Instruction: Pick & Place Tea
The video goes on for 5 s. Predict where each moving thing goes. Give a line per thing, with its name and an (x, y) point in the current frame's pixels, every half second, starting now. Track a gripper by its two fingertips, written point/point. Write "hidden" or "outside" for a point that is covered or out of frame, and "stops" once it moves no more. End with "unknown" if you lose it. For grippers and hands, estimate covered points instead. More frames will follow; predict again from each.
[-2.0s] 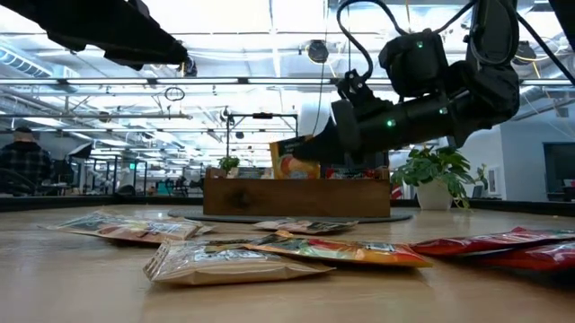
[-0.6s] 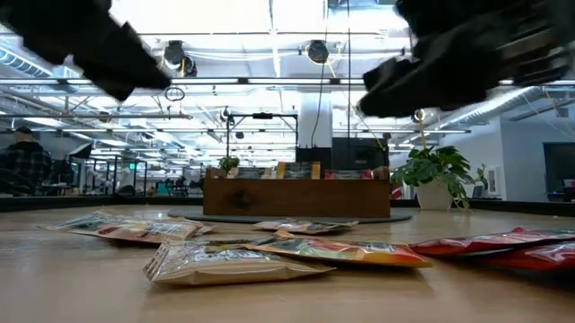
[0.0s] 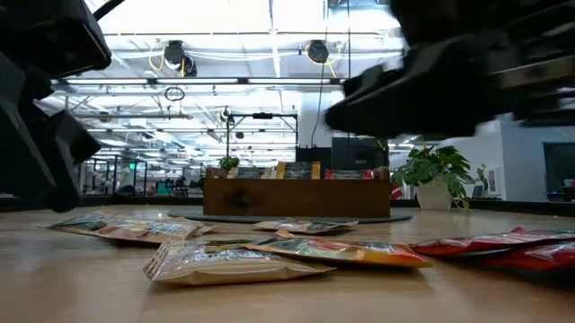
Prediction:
beige cinnamon apple tea packet: (126, 228) (144, 230) (182, 229) (182, 229) (177, 229) (161, 227) (158, 221) (159, 200) (170, 120) (197, 83) (223, 92)
left gripper: (66, 208)/(77, 199) (102, 214)/(89, 221) (158, 204)/(151, 207) (158, 210)/(150, 215) (159, 210)/(151, 217) (153, 212)/(141, 219) (163, 209)/(151, 215) (174, 187)/(163, 192) (190, 89)/(181, 95) (214, 52)/(205, 57) (238, 62)/(229, 68)
right gripper: (326, 118)/(343, 88) (246, 162)/(278, 115) (251, 176)/(276, 124) (246, 183)/(273, 129) (231, 227)/(263, 157) (222, 231)/(261, 161) (221, 231)/(261, 161) (226, 207)/(261, 146) (248, 84)/(262, 68) (264, 43)/(264, 28) (258, 80)/(255, 65)

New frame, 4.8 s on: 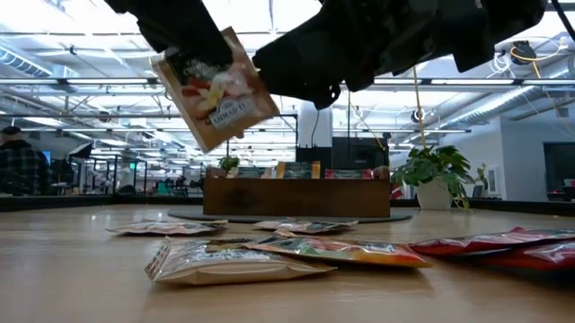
beige cinnamon apple tea packet: (216, 90) (234, 95) (258, 66) (286, 29) (284, 11) (284, 18) (278, 29) (274, 34) (275, 39) (275, 45) (263, 82)
left gripper: (231, 59)/(222, 66) (250, 66)/(241, 72) (225, 45)/(217, 43) (231, 11)/(225, 4) (262, 32)/(268, 7) (270, 33)/(267, 27) (266, 44)/(263, 39) (261, 52)/(258, 47) (264, 57)/(260, 50) (234, 42)/(230, 27) (127, 62)/(121, 14)
right gripper: (260, 79)/(253, 59) (254, 83)/(257, 74) (276, 57)/(279, 51) (300, 23)/(304, 20) (302, 4)/(305, 0) (300, 9)/(304, 4) (301, 23)/(305, 19) (318, 0)/(304, 23) (276, 18)/(281, 22) (268, 28)/(273, 24) (258, 68)/(261, 63)

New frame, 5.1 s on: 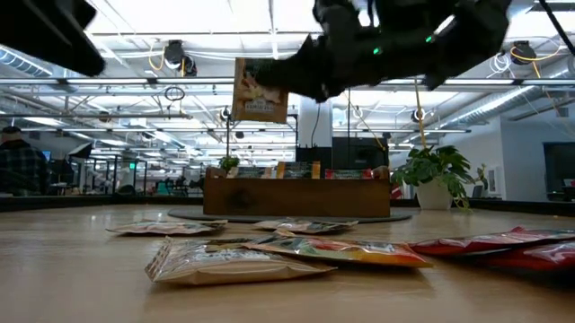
beige cinnamon apple tea packet: (261, 91) (255, 118) (249, 146) (243, 174) (249, 185) (251, 189) stops
beige tea packet: (233, 263) (233, 263) (233, 263) (233, 263) (233, 263) (233, 263) (227, 257) (218, 246) (208, 236) (205, 235) (201, 235)
orange mango tea packet: (325, 250) (325, 250) (325, 250) (325, 250) (325, 250) (325, 250) (316, 247) (301, 242) (287, 236) (283, 231) (278, 229)
red tea packet: (494, 241) (494, 241) (494, 241) (494, 241) (494, 241) (494, 241) (493, 241) (491, 241) (490, 241) (489, 242) (480, 243)
left gripper: (102, 68)/(95, 13) (99, 73)/(93, 17) (96, 78)/(90, 21) (93, 83)/(87, 25) (93, 83)/(87, 25) (120, 98)/(109, 49) (163, 128)/(150, 97) (204, 162)/(193, 150) (246, 196)/(235, 204) (247, 205)/(236, 215) (247, 202)/(237, 214)
right gripper: (255, 77)/(259, 73) (248, 105)/(251, 101) (240, 133)/(243, 129) (233, 161)/(235, 157) (234, 118)/(239, 114) (305, 97)/(301, 72) (329, 127)/(326, 75) (291, 181)/(301, 108) (252, 235)/(276, 141) (263, 222)/(283, 124) (278, 233)/(291, 124)

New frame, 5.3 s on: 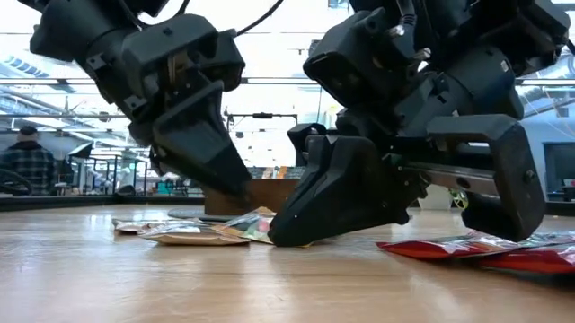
beige tea packet: (195, 234) (195, 234) (194, 234) (194, 234) (193, 233) (191, 232) (181, 232) stops
orange mango tea packet: (272, 228) (273, 228) (273, 228) (274, 228) (275, 228) (276, 228) (270, 229) (268, 229) (269, 227) (270, 225) (281, 219)
red tea packet: (467, 245) (467, 245) (465, 246) (463, 248) (462, 249) (462, 248) (452, 248) stops
left gripper: (252, 193)/(243, 205) (252, 199)/(236, 216) (258, 204)/(241, 220) (266, 210)/(253, 220) (271, 211)/(261, 218) (269, 208)/(260, 215) (258, 216)/(249, 223) (254, 217)/(243, 225) (260, 211)/(247, 220) (267, 213)/(255, 220) (278, 205)/(267, 214)

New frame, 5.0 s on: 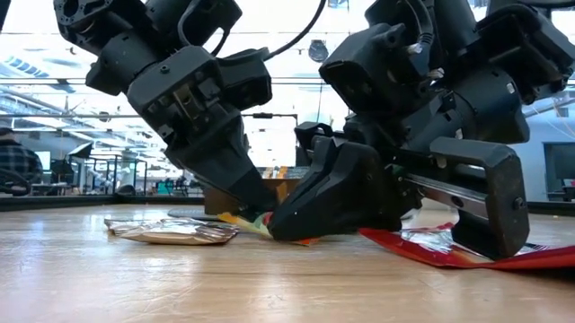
beige tea packet: (178, 232) (178, 232) (178, 232) (178, 232) (177, 232) (176, 232) (189, 231) stops
orange mango tea packet: (281, 219) (282, 219) (282, 194) (279, 174) (266, 177) (252, 180) (248, 201) (237, 226) (235, 231) stops
red tea packet: (449, 247) (485, 243) stops
red tea packet: (550, 258) (564, 249) stops
left gripper: (278, 205)/(267, 214) (281, 204)/(270, 209) (282, 164)/(271, 169) (280, 132)/(270, 137) (272, 133)/(261, 137) (263, 134)/(252, 138) (269, 175)/(258, 178) (273, 167)/(267, 168) (352, 105)/(345, 115) (411, 62)/(403, 78) (413, 59)/(404, 78)
right gripper: (270, 231)/(296, 129) (299, 163)/(324, 74) (329, 119)/(345, 76) (353, 86)/(363, 79) (359, 102)/(370, 85) (365, 117)/(378, 92) (403, 115)/(403, 72) (443, 94)/(427, 46) outside outside outside

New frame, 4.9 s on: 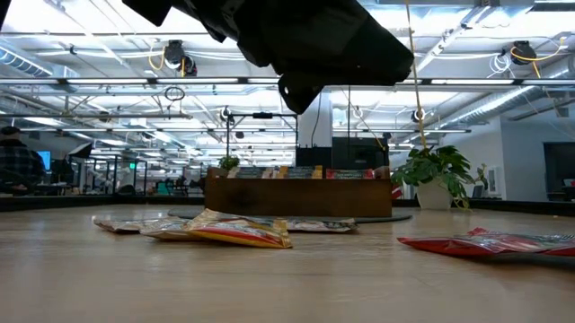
red tea packet: (485, 243) (479, 243) (458, 241) (447, 240) stops
red tea packet: (564, 249) (559, 249) (550, 226) (522, 92) hidden (451, 28) (440, 36) (429, 45) (427, 42) (391, 2) (385, 2)
left gripper: (413, 59)/(404, 77) (413, 60)/(404, 80) (418, 45)/(410, 65) outside (435, 20)/(422, 0) (429, 31)/(422, 0) (413, 55)/(414, 3) (398, 75)/(404, 5) (406, 53)/(404, 0) (413, 20)/(404, 0) (431, 13)/(420, 0)
right gripper: outside outside outside outside outside (510, 3)/(509, 0) (501, 5)/(499, 0) (490, 7)/(489, 1) (487, 3)/(486, 0) outside outside

